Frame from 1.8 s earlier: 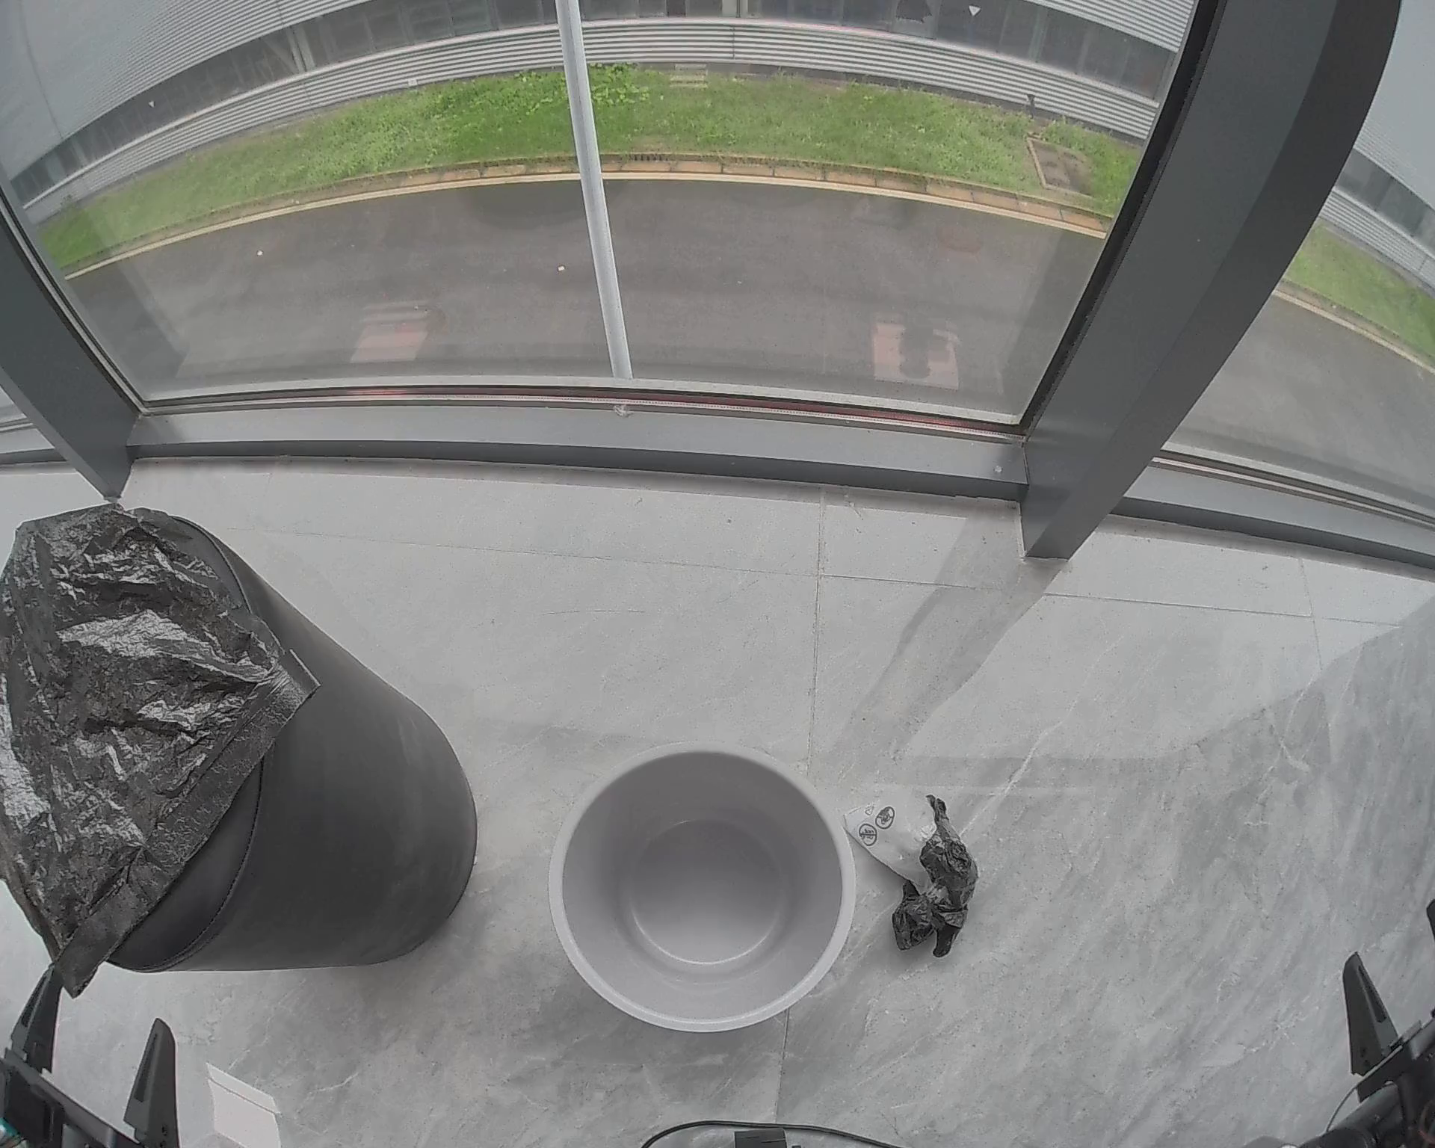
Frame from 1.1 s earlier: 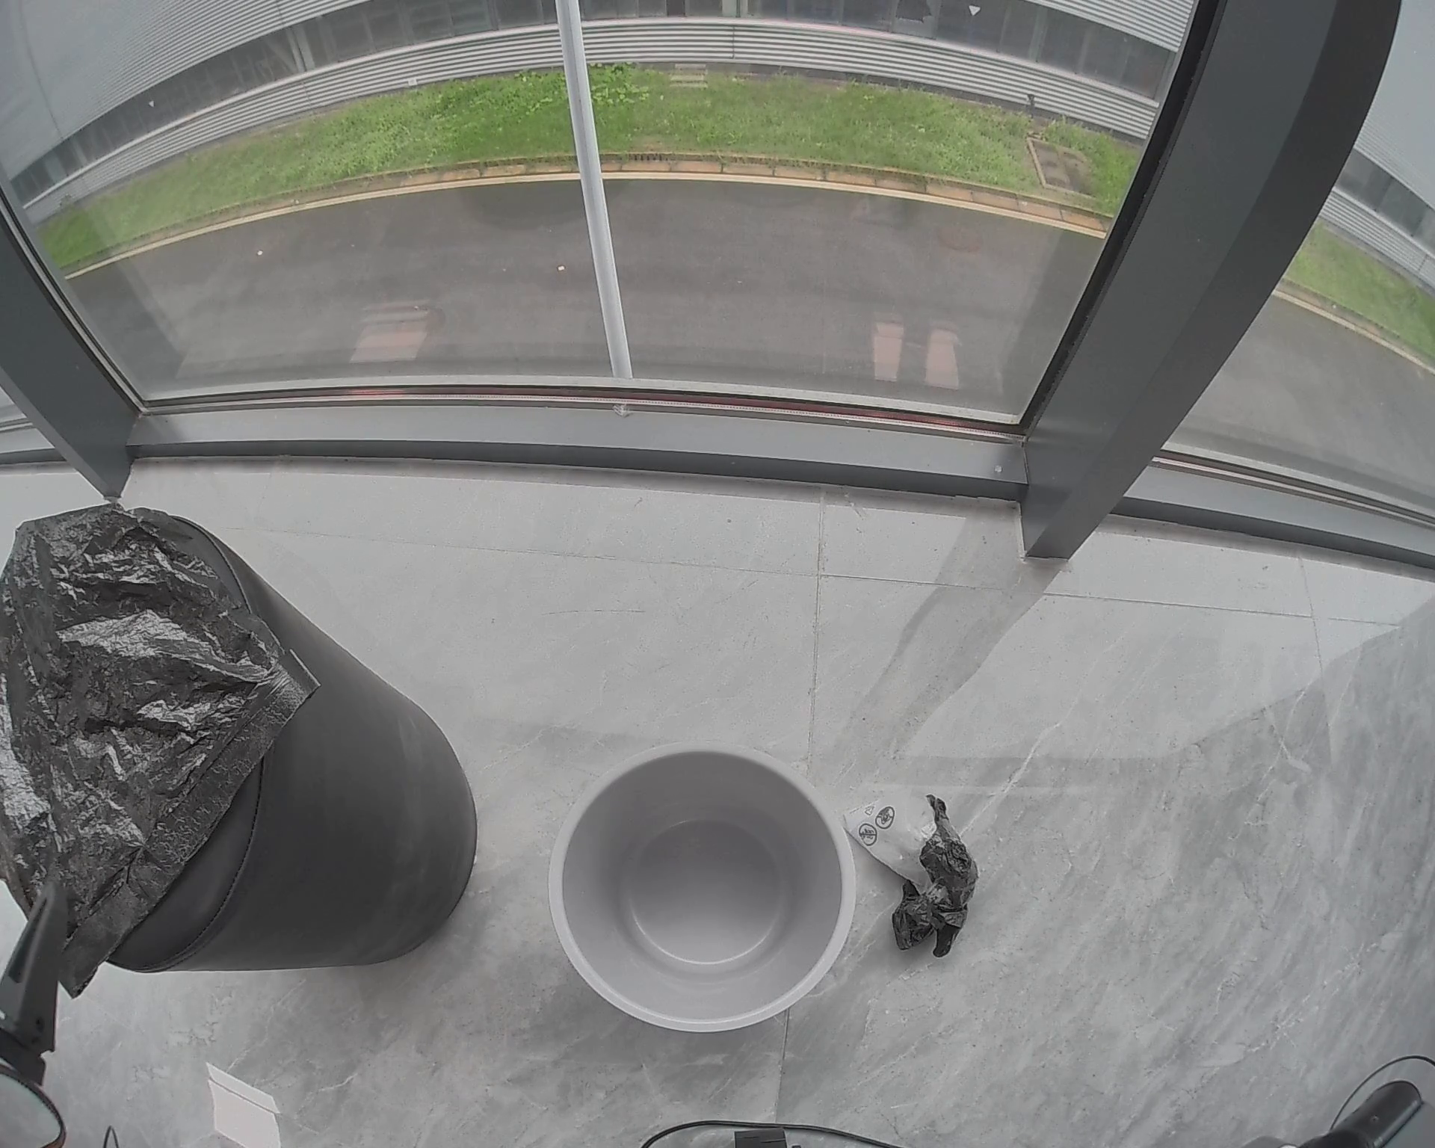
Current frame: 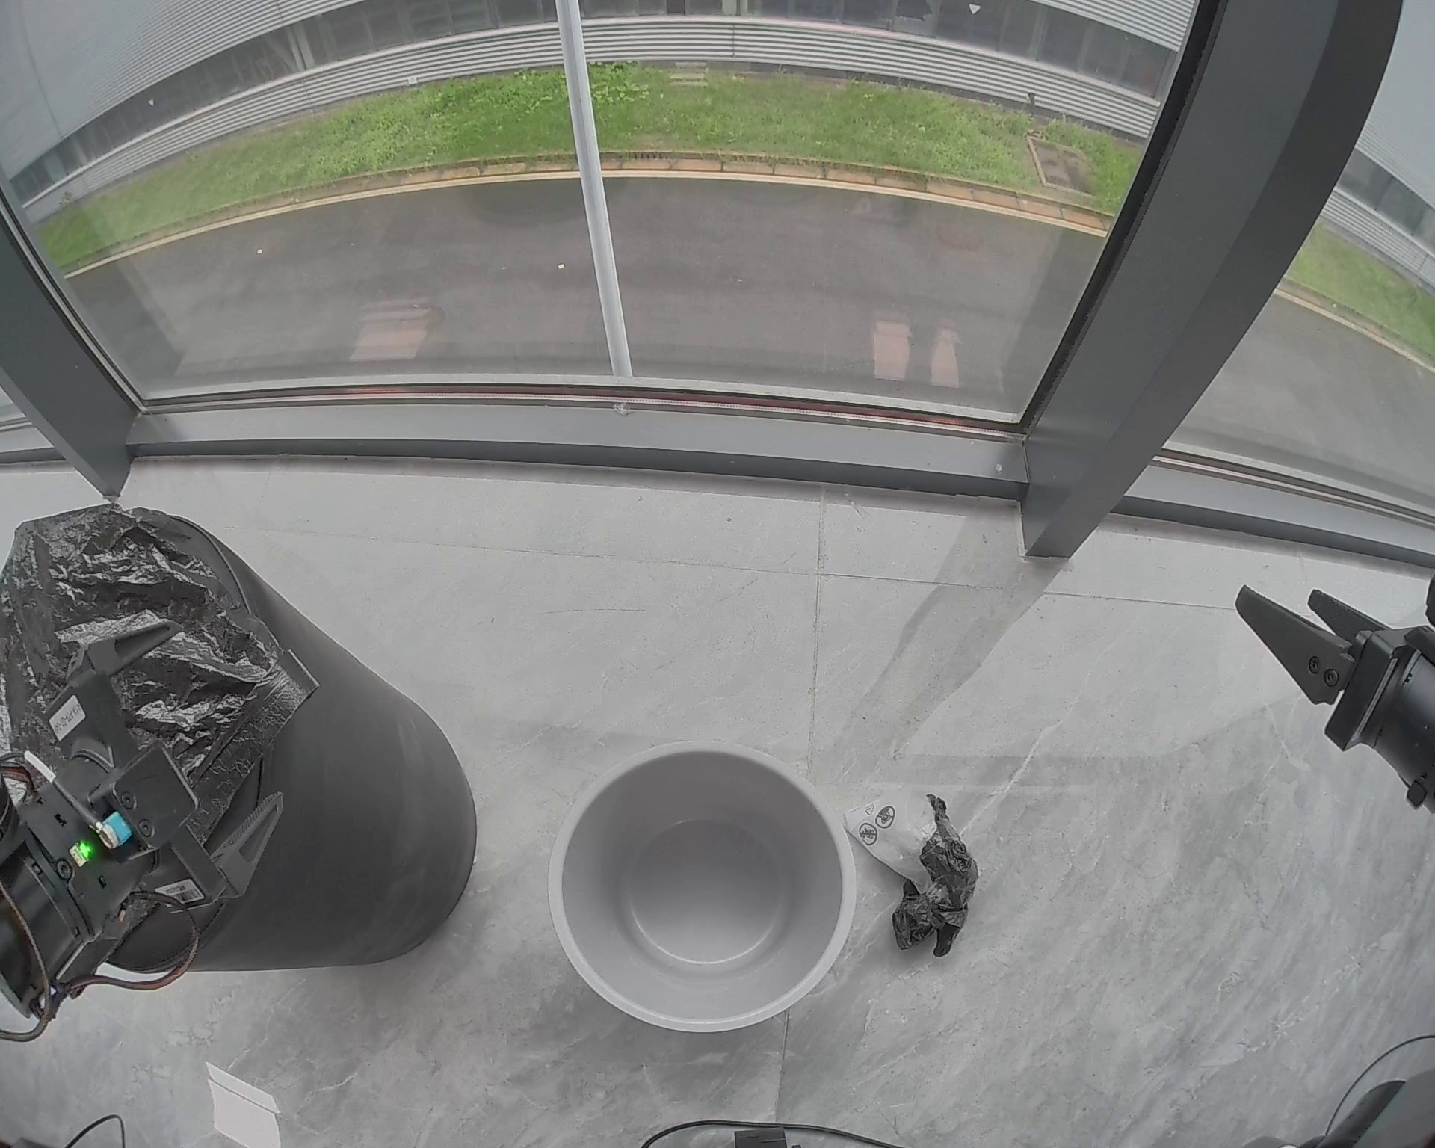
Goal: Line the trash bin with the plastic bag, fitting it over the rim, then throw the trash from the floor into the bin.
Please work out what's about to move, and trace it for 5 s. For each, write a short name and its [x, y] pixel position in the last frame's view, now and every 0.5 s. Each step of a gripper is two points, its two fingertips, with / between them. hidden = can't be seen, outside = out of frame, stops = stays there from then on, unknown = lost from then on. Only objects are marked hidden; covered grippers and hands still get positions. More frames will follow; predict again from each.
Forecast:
black plastic bag: [130, 717] [130, 717] [130, 717] [130, 717] [130, 717] [128, 712] [115, 720] [110, 724] [131, 704] [182, 670] [306, 605]
robot's left gripper: [190, 641]/[282, 800] [222, 629]/[333, 757] [227, 637]/[341, 753] [210, 643]/[330, 747] [193, 622]/[312, 721] [181, 593]/[299, 685] [191, 605]/[267, 661] [228, 635]/[233, 638] [214, 523]/[219, 524] [307, 389]/[311, 384] [315, 353]/[314, 342]
robot's right gripper: [1249, 596]/[1316, 600] [1238, 611]/[1308, 615] [1235, 611]/[1305, 615] [1234, 612]/[1305, 617] [1237, 608]/[1308, 613] [1237, 609]/[1307, 614] [1237, 611]/[1307, 616] [1238, 610]/[1308, 614] [1238, 610]/[1308, 615] [1228, 626]/[1298, 625] [1183, 694]/[1254, 662]

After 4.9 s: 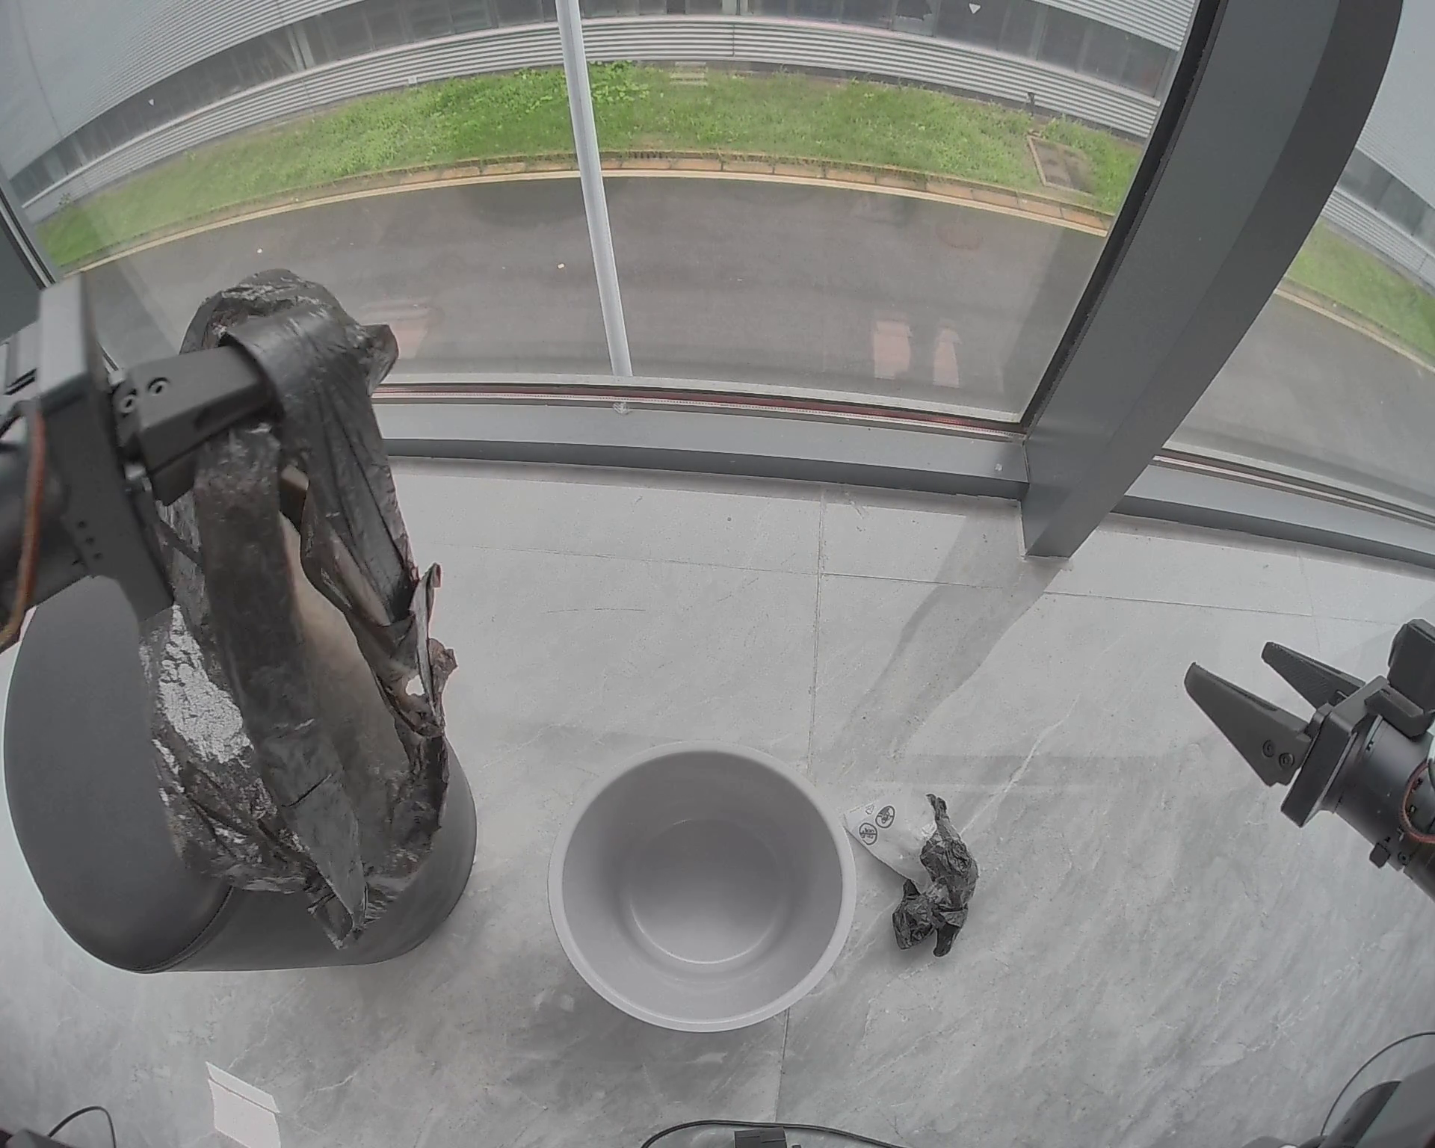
black plastic bag: [298, 617] [336, 557] [373, 496] [402, 442] [392, 416] [373, 418] [363, 409] [348, 410] [369, 445] [462, 543] [609, 735]
robot's left gripper: [353, 372]/[353, 363] [251, 229]/[247, 215] [299, 193]/[293, 177] [329, 181]/[323, 164] [312, 137]/[305, 120] [285, 124]/[278, 106] [266, 117]/[257, 98] [263, 116]/[254, 98] [262, 145]/[254, 127] [354, 452]/[350, 441] [448, 619]/[449, 614]
robot's right gripper: [1198, 673]/[1269, 653] [1052, 744]/[1141, 675] [771, 835]/[914, 742] [589, 914]/[747, 802] [495, 1005]/[651, 883] [502, 936]/[663, 823] [484, 837]/[643, 742] [505, 783]/[610, 724] [566, 761]/[573, 757] [833, 682]/[839, 680] [890, 814]/[896, 811]

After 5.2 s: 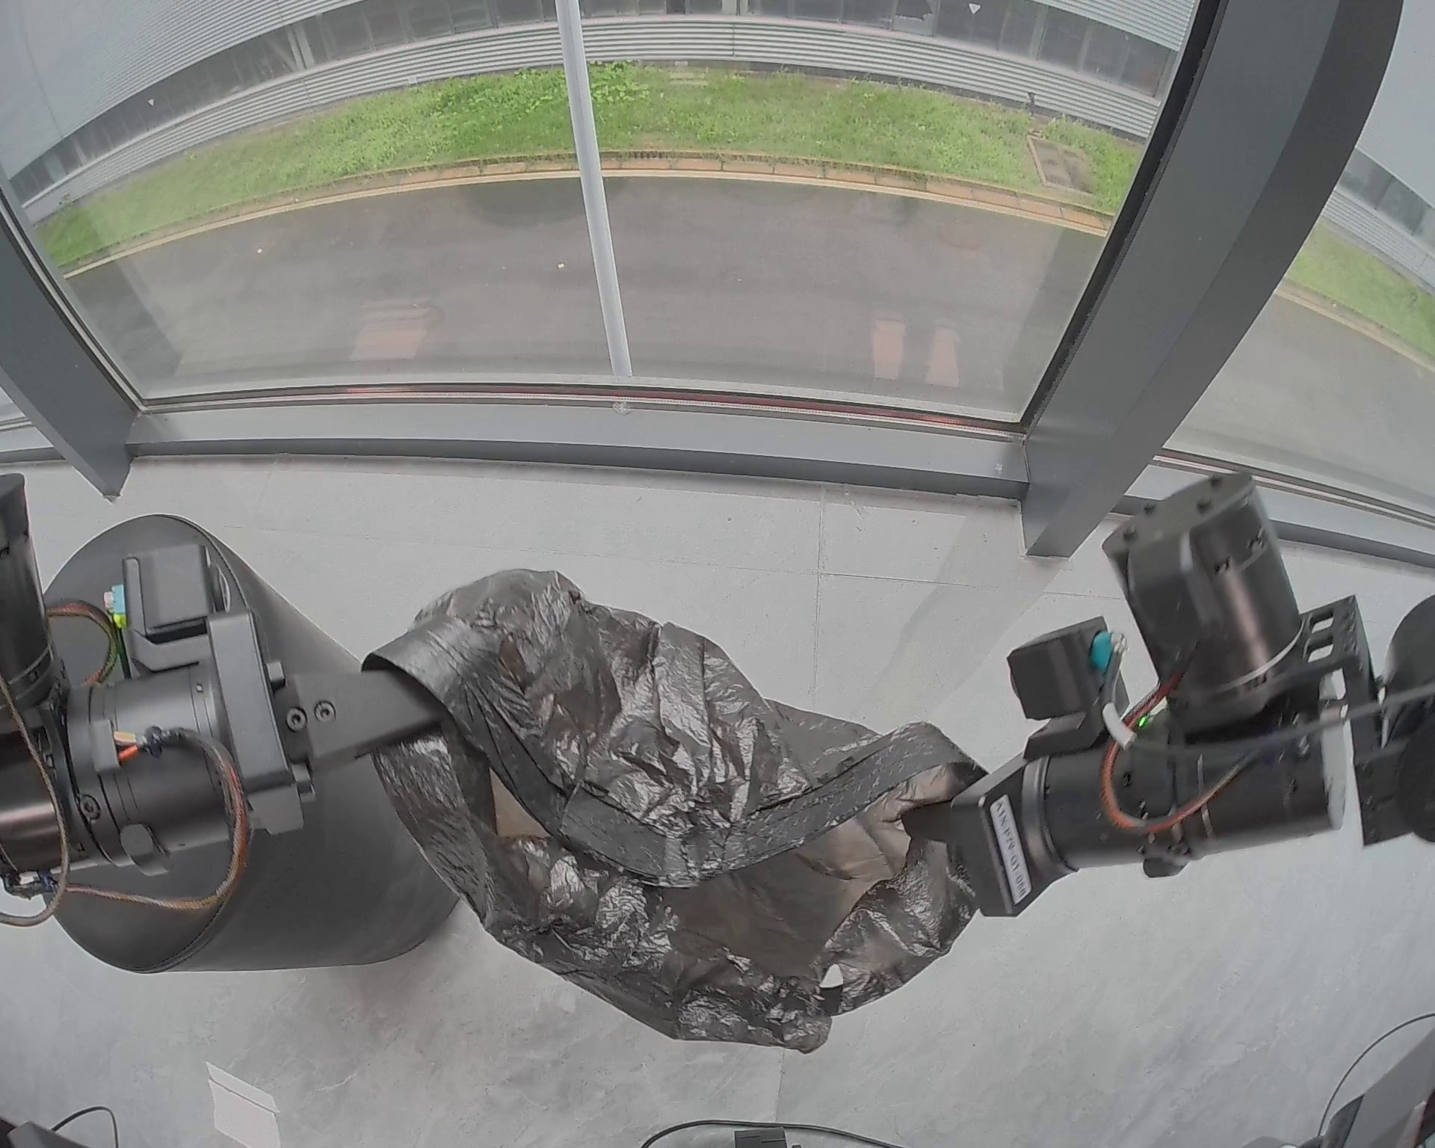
black plastic bag: [668, 812] [727, 899] [744, 956] [716, 952] [711, 922] [705, 904] [697, 905] [695, 909] [712, 923] stops
robot's left gripper: [488, 698]/[491, 695] [579, 944]/[582, 946] [581, 993]/[584, 995] [618, 973]/[621, 974] [644, 928]/[648, 929] [628, 892]/[631, 892] [608, 883]/[611, 882] [617, 881]/[620, 881] [638, 926]/[641, 925] [645, 938]/[648, 938] [645, 940]/[648, 939]
robot's right gripper: [906, 815]/[912, 812] [944, 830]/[948, 828] [903, 914]/[907, 912] [830, 881]/[834, 879] [800, 870]/[805, 869] [775, 869]/[779, 868] [720, 897]/[725, 896] [776, 875]/[780, 875] [825, 921]/[829, 920] [835, 932]/[839, 930] [805, 942]/[867, 921]

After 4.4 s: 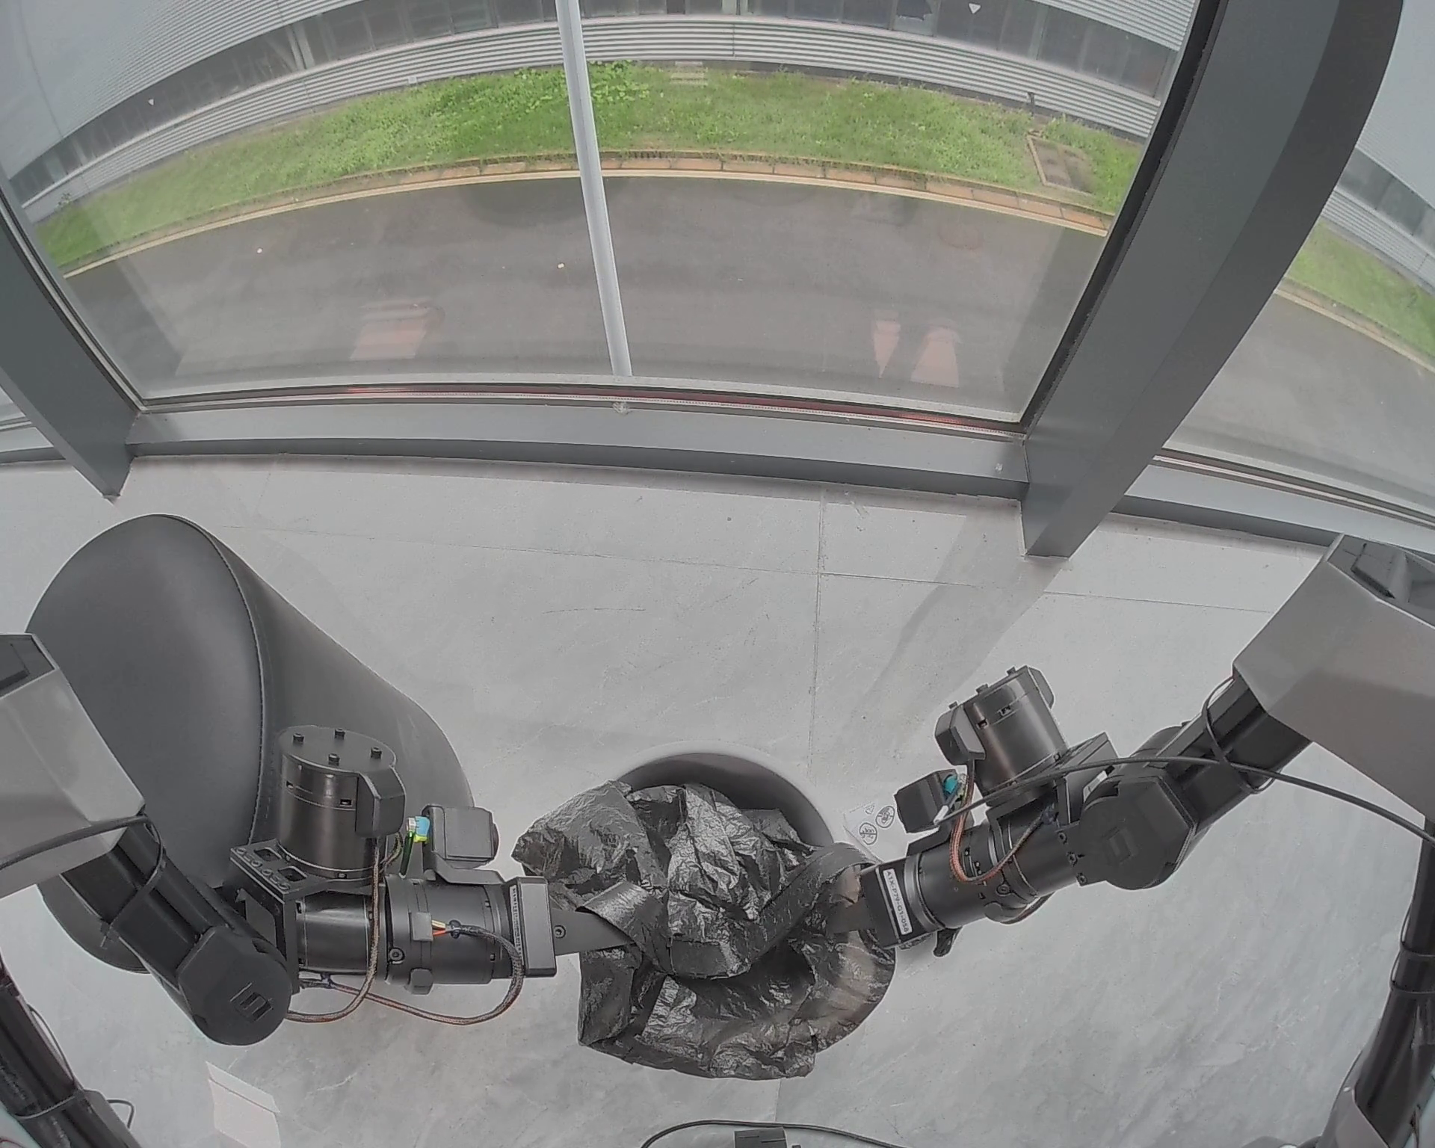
black plastic bag: [715, 928] [709, 925] [703, 922] [697, 919] [695, 919] [693, 919] [691, 919] [696, 910] [702, 896] [704, 880] [700, 872]
robot's left gripper: [645, 939]/[648, 939] [645, 939]/[648, 939] [645, 938]/[648, 937] [641, 925]/[644, 924] [640, 921]/[643, 920] [639, 920]/[641, 920] [635, 918]/[638, 918] [598, 872]/[601, 872] [577, 892]/[581, 893] [580, 855]/[584, 856] [546, 805]/[550, 805]
robot's right gripper: [833, 924]/[837, 923] [821, 935]/[850, 926] [820, 912]/[906, 881] [778, 938]/[877, 854] [714, 999]/[805, 905] [719, 956]/[778, 898] [759, 888]/[763, 884] [754, 843]/[759, 840] [784, 770]/[788, 766] [762, 730]/[767, 727] [749, 719]/[753, 716]

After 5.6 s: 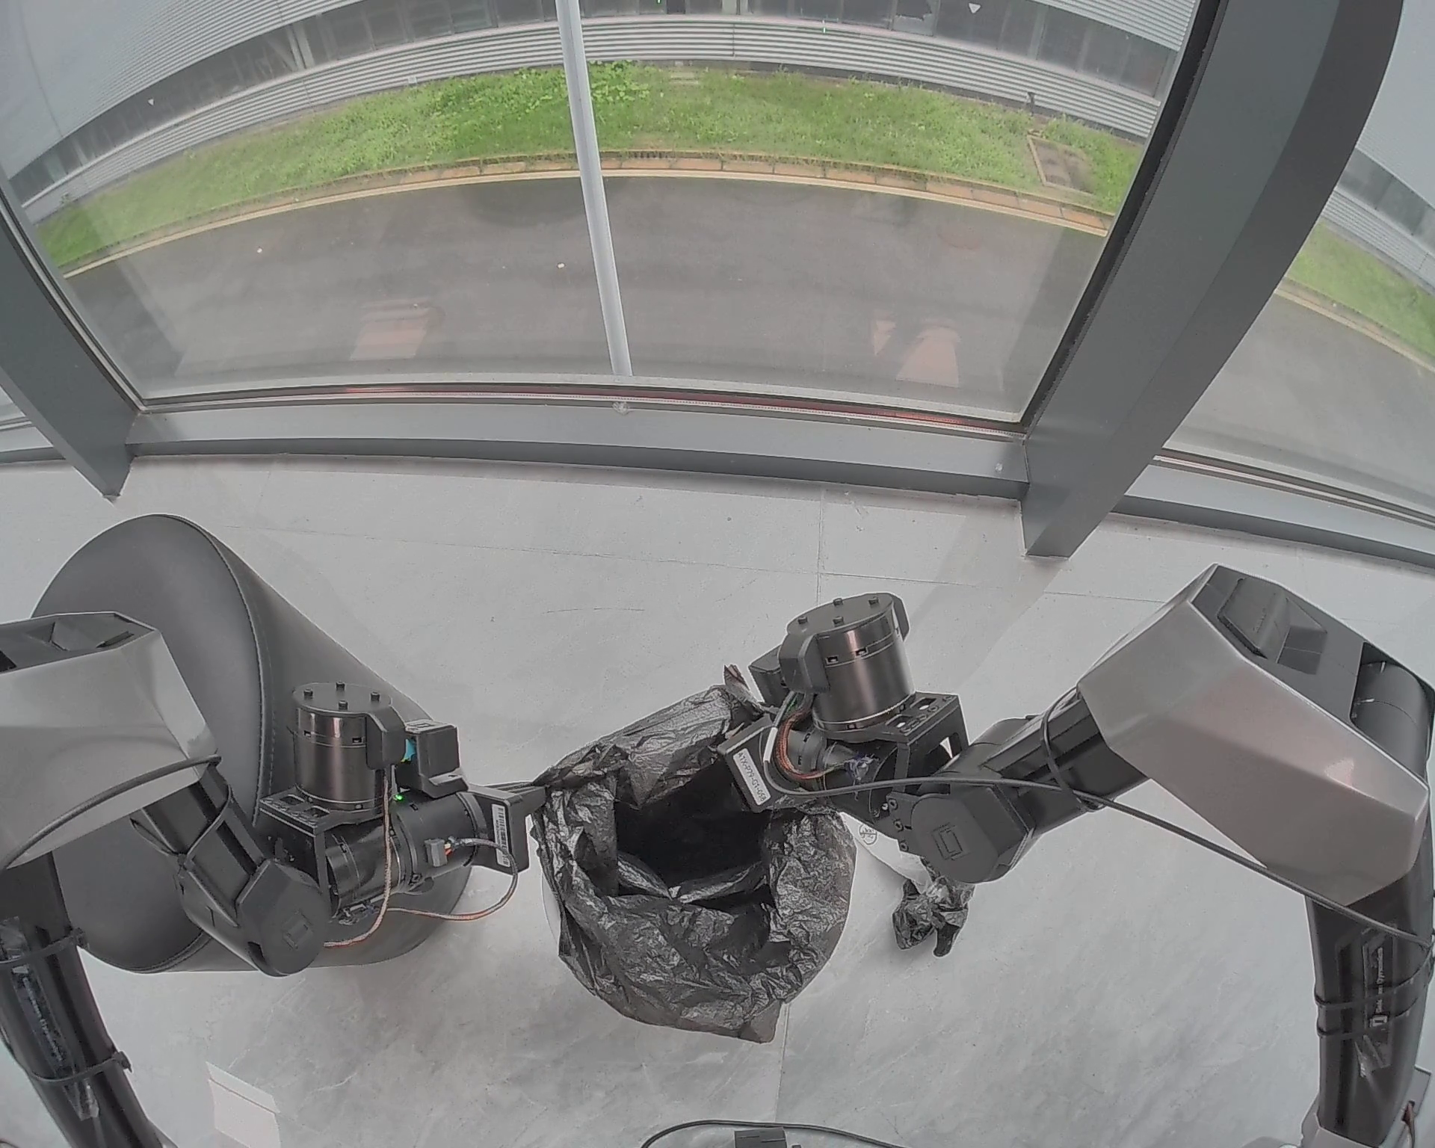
robot's left gripper: [537, 798]/[544, 800] [491, 762]/[596, 791] [478, 746]/[585, 787] [460, 741]/[563, 787] [436, 733]/[538, 775] [435, 735]/[537, 776] [438, 732]/[540, 772] [438, 733]/[540, 772] [441, 737]/[543, 774] [444, 732]/[546, 763] [454, 752]/[563, 784]
robot's right gripper: [750, 715]/[754, 712] [749, 710]/[754, 708] [748, 707]/[753, 704] [743, 693]/[747, 691] [737, 699]/[742, 697] [725, 712]/[754, 695] [680, 706]/[784, 651] [622, 732]/[729, 672] [646, 731]/[747, 679] [657, 719]/[759, 668] [652, 730]/[762, 678]

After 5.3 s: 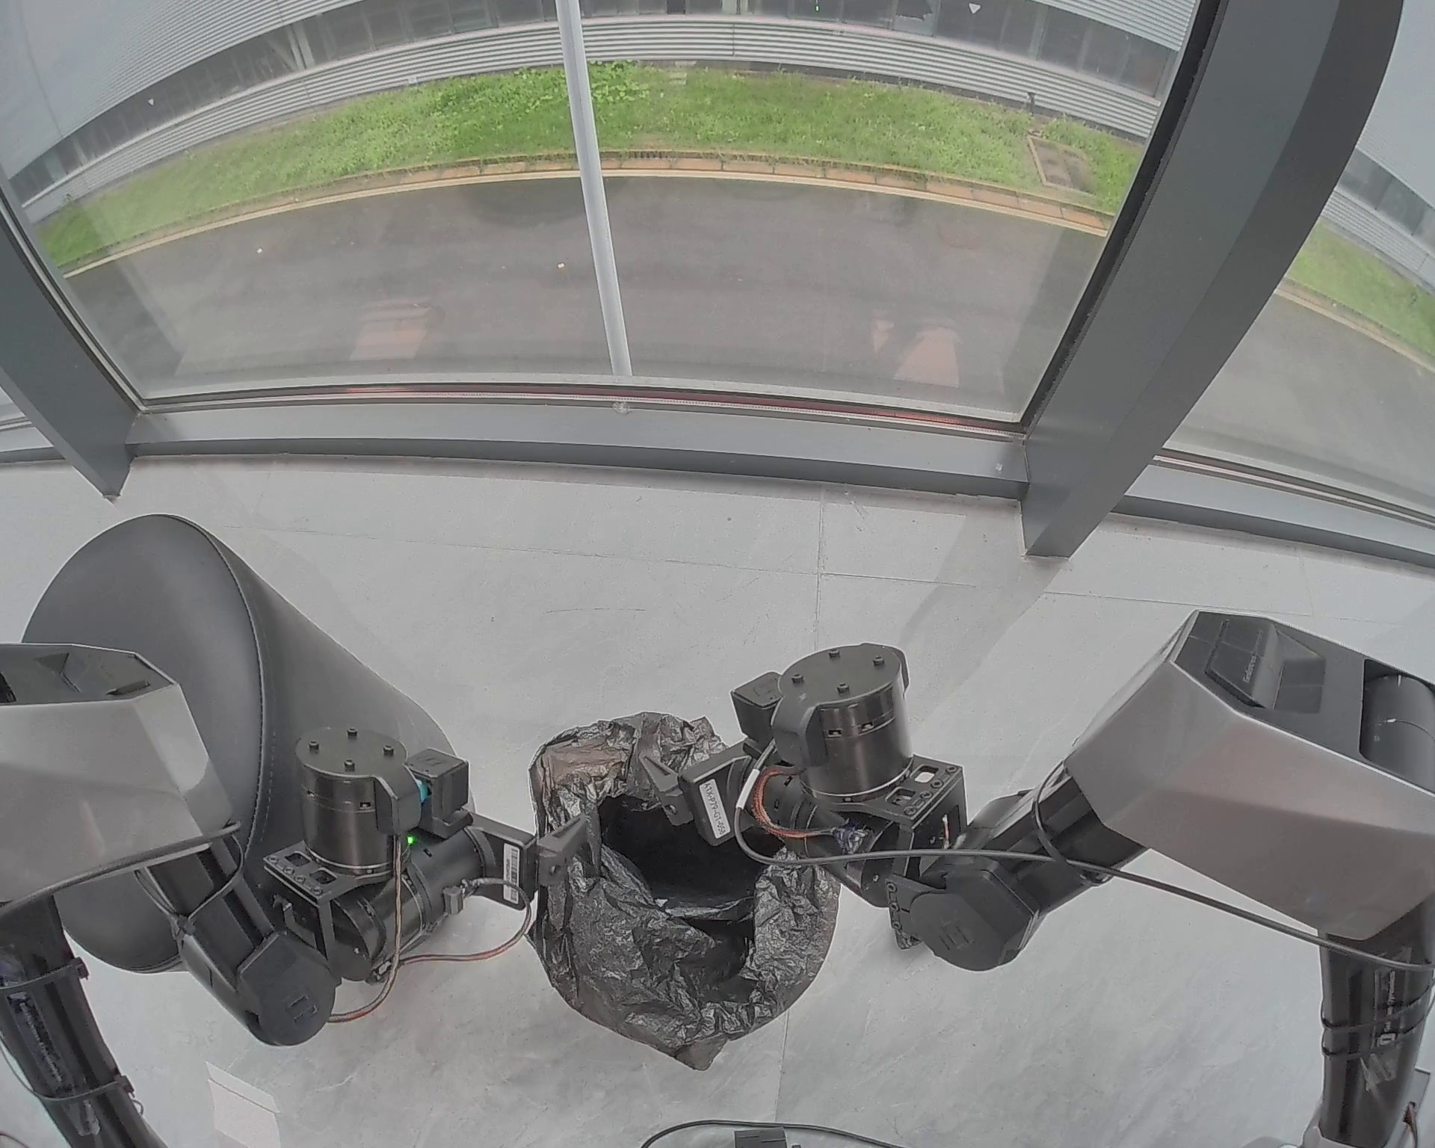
robot's left gripper: [471, 791]/[582, 829] [514, 781]/[628, 826] [521, 774]/[631, 820] [495, 761]/[604, 801] [475, 785]/[584, 825] [548, 839]/[665, 896] [606, 890]/[729, 947] [640, 953]/[754, 1001] [624, 956]/[734, 998] [620, 955]/[730, 997] [649, 887]/[770, 929]
robot's right gripper: [652, 757]/[764, 701] [684, 755]/[798, 703] [735, 740]/[848, 694] [773, 721]/[885, 682] [800, 701]/[907, 671] [827, 669]/[930, 647] [830, 668]/[932, 647] [827, 675]/[929, 654] stops

